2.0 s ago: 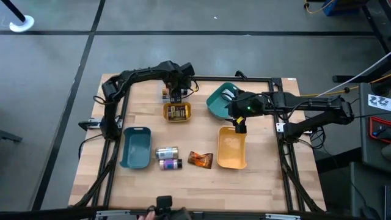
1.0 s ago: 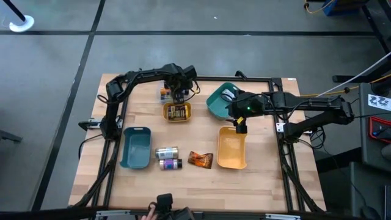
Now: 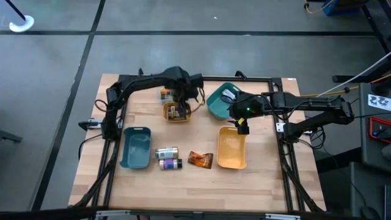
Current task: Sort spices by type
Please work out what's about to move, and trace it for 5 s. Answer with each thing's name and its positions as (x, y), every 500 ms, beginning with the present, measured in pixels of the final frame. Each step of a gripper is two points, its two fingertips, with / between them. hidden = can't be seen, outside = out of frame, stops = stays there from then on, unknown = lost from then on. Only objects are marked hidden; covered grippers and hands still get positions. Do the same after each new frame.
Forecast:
robot's left gripper: (181, 103)/(183, 111) (178, 138)/(179, 147) (175, 158)/(175, 167) (169, 161)/(171, 171) (171, 163)/(173, 172) (176, 166)/(176, 171) (173, 126)/(174, 132) (171, 80)/(173, 86) (171, 78)/(173, 83) (171, 81)/(173, 86) (170, 84)/(172, 89)
robot's right gripper: (228, 121)/(228, 110) (229, 125)/(229, 114) (229, 125)/(228, 115) (229, 125)/(228, 115) (229, 125)/(228, 115) (226, 133)/(225, 123) (219, 134)/(219, 124) (217, 134)/(217, 124) (218, 134)/(216, 124) (219, 134)/(217, 124) (221, 138)/(219, 128)

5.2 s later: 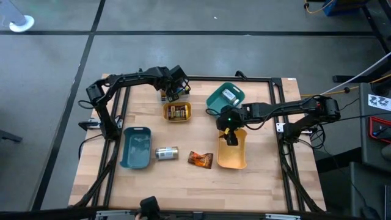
clear plastic bin of spice bottles: (173, 90) (173, 91) (173, 92) (174, 93) (174, 95) (174, 98) (174, 100) stops
small yellow bin of spice jars: (177, 112) (177, 112) (177, 112) (177, 113) (177, 115) (176, 118) (176, 121) stops
robot's left gripper: (170, 84)/(172, 89) (172, 83)/(174, 88) (177, 81)/(178, 86) (177, 83)/(178, 88) (179, 84)/(180, 93) (180, 87)/(181, 95) (180, 88)/(180, 97) (180, 91)/(179, 99) (180, 92)/(180, 101) (177, 92)/(179, 101) (185, 113)/(186, 123)
robot's right gripper: (219, 137)/(218, 128) (218, 137)/(217, 127) (217, 137)/(216, 127) (217, 137)/(216, 127) (217, 137)/(216, 127) (217, 137)/(216, 127) (217, 137)/(216, 127) (219, 137)/(217, 128) (219, 138)/(217, 128) (216, 144)/(214, 134) (208, 158)/(206, 148)

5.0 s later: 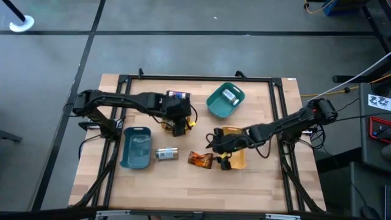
orange-brown spice packet: (200, 159) (200, 159) (200, 159) (200, 158) (200, 157) (200, 159) (207, 155) (221, 150) (234, 148) (234, 151) (233, 154)
robot's left gripper: (185, 113)/(186, 123) (188, 127)/(188, 137) (188, 133)/(189, 143) (189, 133)/(190, 143) (189, 133)/(190, 143) (185, 134)/(185, 145) (176, 140)/(176, 150) (174, 142)/(174, 152) (174, 142)/(175, 152) (174, 142)/(175, 152) (174, 139)/(177, 149)
robot's right gripper: (208, 158)/(206, 148) (198, 162)/(198, 152) (198, 163)/(199, 153) (198, 158)/(198, 153) (199, 155)/(199, 154) (199, 157)/(199, 157) (202, 153)/(202, 153) (227, 146)/(227, 146) (233, 145)/(232, 144) (234, 151)/(233, 144) (234, 151)/(233, 143)

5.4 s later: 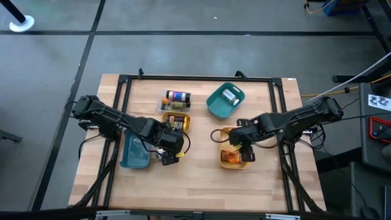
robot's right gripper: (238, 150)/(237, 142) (246, 140)/(247, 131) (245, 143)/(245, 136) (246, 143)/(245, 136) (241, 132)/(241, 125) (240, 134)/(239, 127) (243, 133)/(242, 126) (245, 131)/(244, 123) stops

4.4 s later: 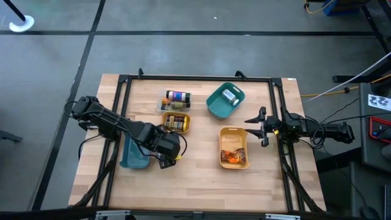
robot's left gripper: (170, 143)/(172, 153) (167, 144)/(170, 154) (165, 143)/(169, 157) (164, 144)/(167, 159) (164, 146)/(167, 161) (164, 146)/(167, 160) (165, 147)/(167, 160) (167, 148)/(169, 161) (167, 150)/(169, 160) (166, 148)/(168, 159) (153, 140)/(156, 151)

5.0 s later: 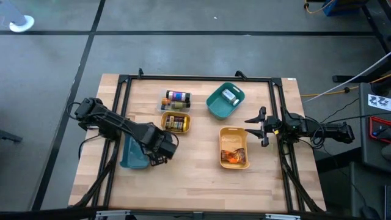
blue plastic bin: (136, 147) (136, 147) (136, 147) (137, 148) (139, 149) (140, 149) (142, 149) (145, 149) stops
robot's left gripper: (153, 140)/(156, 151) (143, 144)/(149, 155) (136, 154)/(147, 160) (133, 151)/(145, 153) (139, 155)/(149, 158) (139, 156)/(149, 159) (142, 150)/(154, 155) (152, 143)/(165, 151) (171, 138)/(182, 154) (204, 136)/(205, 157) (166, 112)/(162, 132)

